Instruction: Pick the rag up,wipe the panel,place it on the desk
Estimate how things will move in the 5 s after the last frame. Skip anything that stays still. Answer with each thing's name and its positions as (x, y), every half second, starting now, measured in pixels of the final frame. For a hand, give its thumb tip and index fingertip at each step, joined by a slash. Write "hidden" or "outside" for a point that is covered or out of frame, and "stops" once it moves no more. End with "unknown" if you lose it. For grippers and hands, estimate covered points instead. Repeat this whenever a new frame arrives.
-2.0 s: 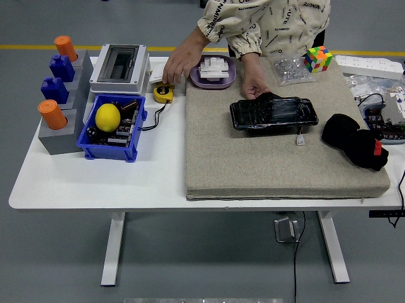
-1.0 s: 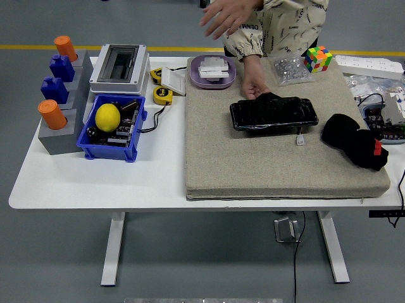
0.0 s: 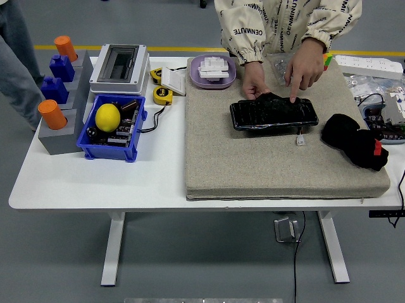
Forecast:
black rag with red tag: (355, 143) (355, 143) (355, 143) (355, 143) (355, 143) (355, 143) (355, 143) (358, 147) (362, 156) stops
glossy black panel: (274, 114) (274, 114) (275, 114) (275, 114) (275, 114) (274, 114) (274, 113) (275, 116) (279, 123) (279, 123) (279, 127)
white switch plate: (173, 81) (173, 81) (173, 81) (173, 81) (173, 81) (173, 81) (173, 81) (173, 85) (175, 90) stops
left hand of person in printed jacket: (269, 93)/(261, 99) (269, 93)/(261, 99) (270, 93)/(262, 100) (270, 93)/(262, 100) (270, 93)/(262, 100) (269, 92)/(261, 99) (270, 89)/(263, 97) (272, 85)/(274, 99) (273, 100)/(273, 107) (275, 102)/(268, 107) (275, 103)/(266, 108)
right hand of person in printed jacket: (287, 85)/(292, 102) (287, 87)/(292, 104) (289, 88)/(294, 103) (292, 81)/(302, 95) (329, 77)/(347, 89) (326, 119)/(347, 133) (350, 13)/(352, 16) (329, 58)/(339, 62) (332, 64)/(342, 68) (326, 59)/(339, 64) (333, 52)/(336, 61)
left hand of person in white T-shirt (bead bracelet): outside (36, 8)/(33, 14) (86, 15)/(82, 20) (106, 18)/(101, 25) (120, 19)/(117, 27) (102, 34)/(97, 40) (75, 47)/(70, 54) (72, 56)/(66, 62) (72, 61)/(66, 67) (82, 49)/(77, 58) (96, 16)/(94, 23)
right hand of person in white T-shirt (black watch): outside outside outside outside outside outside (206, 54)/(214, 61) (207, 59)/(220, 64) (211, 64)/(223, 69) (199, 45)/(202, 51) (185, 6)/(188, 9)

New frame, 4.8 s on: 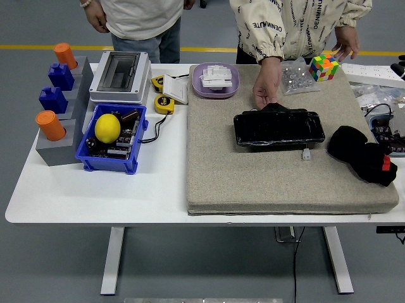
robot hand: (391, 66)/(399, 57) (363, 112)/(378, 87) (363, 140)/(375, 110) (362, 148)/(371, 123) (352, 152)/(366, 128) (341, 151)/(355, 126) (339, 154)/(353, 129) (340, 155)/(354, 129) (337, 157)/(353, 131) (337, 157)/(353, 133) (340, 157)/(354, 134)
right hand of person in printed jacket: (333, 50)/(335, 59) (332, 56)/(338, 64) stops
left hand of person in white T-shirt (bead bracelet): (106, 25)/(106, 32) (82, 3)/(76, 8) (35, 3)/(32, 7) (17, 2)/(13, 7) outside outside outside outside outside outside outside

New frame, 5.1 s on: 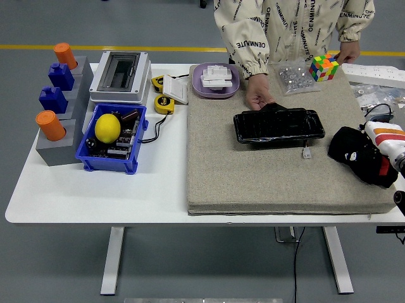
black rag with red tag: (363, 157) (369, 149) (363, 131) (352, 122) (338, 125) (322, 130) (294, 130) (263, 134) (246, 141) (270, 135) (301, 132)
robot hand: (341, 157)/(354, 134) (349, 150)/(359, 127) (344, 134)/(354, 109) (333, 125)/(342, 99) (318, 129)/(326, 103) (301, 135)/(309, 108) (274, 135)/(279, 108) (246, 141)/(245, 114) (230, 149)/(227, 121) (252, 141)/(251, 113) (282, 136)/(285, 109)

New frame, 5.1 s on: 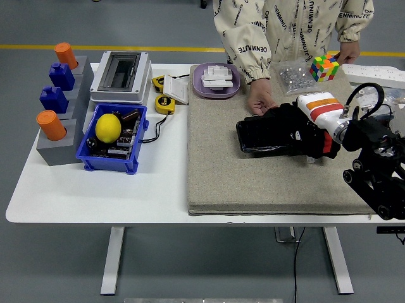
black rag with red tag: (308, 132) (341, 131) (352, 134) (348, 132) (328, 128) (303, 128) (274, 132) (258, 135) (261, 134) (301, 129) (339, 127)
robot hand: (288, 135)/(292, 109) (320, 135)/(326, 109) (332, 137)/(338, 111) (327, 136)/(333, 109) (308, 133)/(313, 107) (283, 134)/(286, 108) (256, 139)/(256, 113) (241, 143)/(239, 116) (244, 141)/(242, 115) (282, 135)/(283, 109) (318, 131)/(322, 105)
left hand of person in white T-shirt (bead bracelet): outside outside outside outside (187, 83)/(191, 90) (227, 117)/(234, 122) (226, 123)/(237, 123) (202, 97)/(211, 99) (142, 30)/(149, 33) (79, 11)/(83, 15) (35, 7)/(38, 10)
right hand of person in white T-shirt (black watch): outside outside outside outside outside outside outside outside (178, 11)/(180, 16) (160, 15)/(163, 20) (132, 12)/(135, 17)

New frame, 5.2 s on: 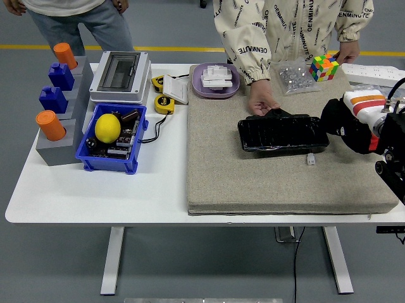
black rag with red tag: (354, 126) (351, 129) (330, 124) (306, 122) (275, 124) (247, 129) (258, 131) (291, 125) (319, 125) (346, 126) (337, 125)
glossy black panel: (283, 133) (281, 133) (271, 132) stops
robot hand: (332, 131)/(337, 104) (329, 133)/(333, 108) (312, 129)/(309, 106) (290, 128)/(286, 104) (260, 129)/(255, 105) (234, 136)/(227, 112) (242, 138)/(236, 113) (272, 134)/(269, 108) (302, 132)/(300, 107) (330, 132)/(330, 107) (321, 131)/(319, 106)
left hand of person in printed jacket: (279, 107)/(270, 113) (278, 107)/(268, 113) (269, 106)/(258, 112) stops
right hand of person in white T-shirt (black watch): (118, 8)/(121, 13) (90, 16)/(97, 22) (21, 23)/(28, 32) outside outside outside outside outside outside outside outside

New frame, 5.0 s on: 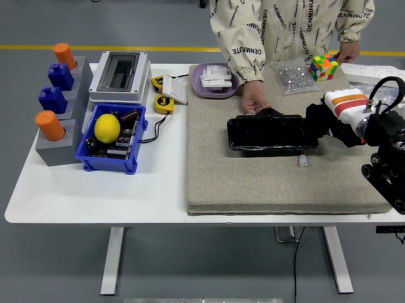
black rag with red tag: (337, 125) (308, 124) (273, 128) (248, 133) (246, 132) (271, 129) (313, 127) (351, 129) (363, 126) (375, 127) (386, 132)
robot hand: (321, 131)/(319, 106) (293, 128)/(289, 104) (258, 133)/(252, 109) (235, 138)/(227, 114) (231, 138)/(224, 114) (254, 137)/(250, 112) (296, 134)/(294, 109) (335, 135)/(334, 110) (347, 131)/(350, 106) (359, 131)/(366, 106) (370, 135)/(378, 110)

